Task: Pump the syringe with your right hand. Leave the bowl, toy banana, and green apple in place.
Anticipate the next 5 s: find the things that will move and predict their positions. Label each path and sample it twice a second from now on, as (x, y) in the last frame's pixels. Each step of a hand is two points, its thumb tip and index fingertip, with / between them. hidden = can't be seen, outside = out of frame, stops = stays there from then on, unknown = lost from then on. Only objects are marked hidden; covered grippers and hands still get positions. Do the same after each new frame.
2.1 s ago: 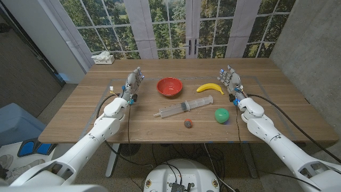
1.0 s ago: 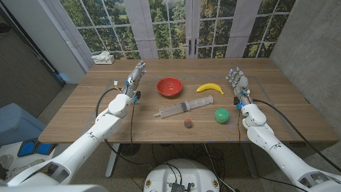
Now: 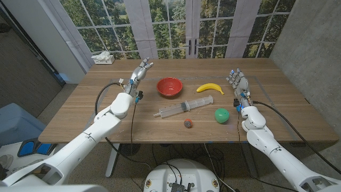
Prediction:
left robot hand: (153, 63)/(149, 58) (159, 65)/(155, 58) (165, 66)/(160, 58) (170, 69)/(166, 60) (175, 72)/(171, 62) (179, 75)/(176, 65) (183, 79)/(180, 69) (185, 83)/(183, 73) (186, 88)/(185, 77) (187, 93)/(185, 82) (187, 98)/(185, 87)
right robot hand: (238, 69)/(232, 70) (239, 69)/(233, 71) (240, 70)/(234, 71) (242, 71)/(236, 72) (243, 72)/(237, 73) (245, 73)/(239, 74) (247, 74)/(241, 75) (249, 75)/(242, 76) (249, 76)/(242, 77) stops

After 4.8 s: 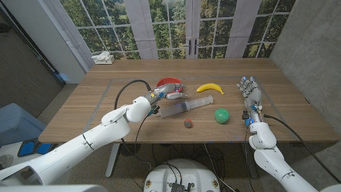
large clear plastic syringe: (184, 107) (184, 107) (184, 107) (184, 107) (184, 107) (185, 106) (185, 106) (185, 106) (185, 105) (187, 103) (188, 98)
left robot hand: (188, 95)/(185, 86) (186, 101)/(183, 90) (185, 104)/(182, 93) (184, 107)/(181, 96) (183, 109)/(181, 98) (182, 110)/(180, 100) (181, 111)/(180, 102) (181, 112)/(179, 103) (180, 111)/(180, 102) (182, 108)/(181, 99) (183, 103)/(183, 94)
right robot hand: (251, 77)/(244, 77) (253, 77)/(245, 78) (254, 77)/(246, 78) (255, 77)/(246, 78) (256, 77)/(247, 78) (257, 78)/(248, 78) stops

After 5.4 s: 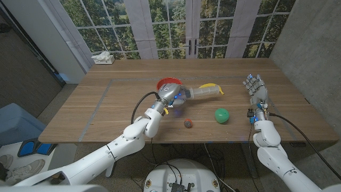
large clear plastic syringe: (189, 94) (187, 88) (186, 82) (186, 77) (186, 72) (186, 68) (186, 63) (186, 59) (185, 58) stops
left robot hand: (184, 100)/(184, 90) (183, 95)/(183, 84) (183, 90)/(183, 78) (183, 86)/(182, 73) (184, 81)/(182, 68) (185, 76)/(182, 63) (186, 72)/(182, 59) (187, 68)/(182, 56) (188, 67)/(182, 55) stops
right robot hand: (258, 75)/(250, 75) (258, 74)/(250, 74) (256, 73)/(249, 73) (254, 71)/(247, 72) (252, 70)/(245, 71) (250, 68)/(242, 69) (249, 65)/(240, 67) (247, 62)/(239, 65) (246, 59)/(237, 62) (245, 53)/(237, 57) (243, 43)/(235, 48)

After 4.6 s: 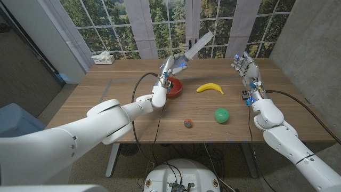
right robot hand: (245, 52)/(237, 55) (242, 41)/(234, 46) (241, 35)/(234, 40) (239, 28)/(233, 33) (235, 22)/(231, 27) (232, 17)/(229, 21) (227, 13)/(225, 17) (221, 10)/(220, 15) (217, 14)/(213, 12) (213, 17)/(208, 12) (207, 21)/(201, 16)

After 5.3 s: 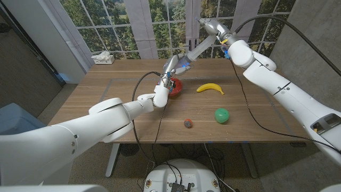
large clear plastic syringe: (189, 57) (187, 58) (186, 59) (186, 60) (185, 60) (184, 61) (184, 61) (184, 62) (183, 62) stops
right robot hand: (204, 23)/(197, 19) (199, 25)/(192, 21) (195, 26)/(188, 22) (192, 28)/(184, 24) (190, 30)/(181, 26) (187, 32)/(178, 28) (185, 33)/(177, 29) (184, 34)/(176, 30) (183, 36)/(174, 32) (181, 39)/(173, 35) (180, 40)/(172, 36)

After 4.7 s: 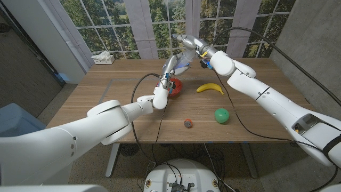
large clear plastic syringe: (181, 63) (181, 63) (180, 64) (180, 64) (180, 64) (180, 65) (181, 65) (184, 65) (187, 67) (189, 70) (190, 73)
left robot hand: (191, 66)/(181, 54) (191, 66)/(181, 54) (190, 66)/(181, 54) (190, 66)/(181, 54) (190, 66)/(181, 54) (190, 66)/(181, 54) (191, 67)/(182, 54) (192, 69)/(186, 55) (194, 71)/(189, 57) (196, 75)/(193, 60) (197, 79)/(195, 64)
right robot hand: (181, 39)/(172, 35) (180, 41)/(171, 37) (179, 42)/(170, 39) (178, 44)/(169, 40) (178, 44)/(169, 41) (181, 41)/(173, 37) (189, 35)/(183, 30) (198, 27)/(195, 28) (208, 24)/(206, 29) (218, 25)/(215, 32) (224, 27)/(222, 34)

